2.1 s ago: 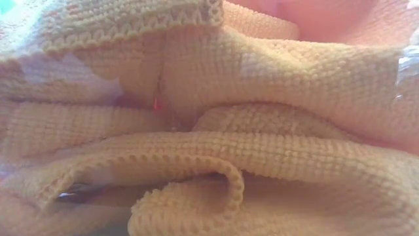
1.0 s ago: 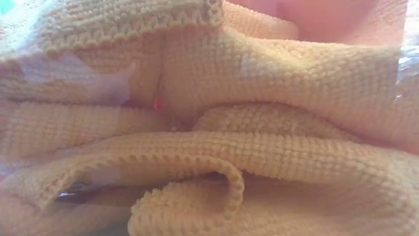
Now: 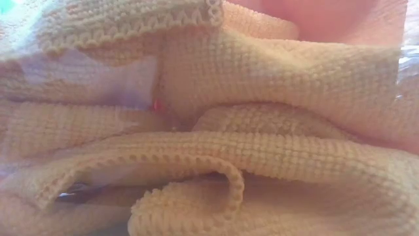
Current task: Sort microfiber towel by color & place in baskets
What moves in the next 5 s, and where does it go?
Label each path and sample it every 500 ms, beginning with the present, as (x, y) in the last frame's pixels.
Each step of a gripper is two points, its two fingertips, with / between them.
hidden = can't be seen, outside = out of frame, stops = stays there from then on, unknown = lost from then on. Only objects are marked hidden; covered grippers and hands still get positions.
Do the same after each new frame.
orange microfiber towel: (211, 60) (217, 59) (215, 71) (211, 81) (208, 75) (213, 72) (216, 72) (216, 71) (215, 71) (212, 72) (205, 79)
black robot gripper: outside outside (240, 32)/(268, 39) (229, 66)/(264, 73) (229, 56)/(259, 62) outside outside outside outside (249, 33)/(265, 38) outside

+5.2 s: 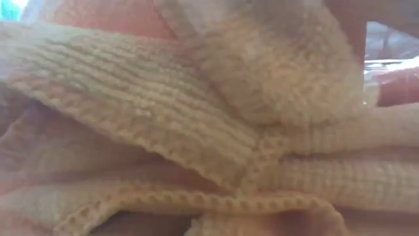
orange microfiber towel: (203, 82) (205, 102) (201, 95) (200, 92) stops

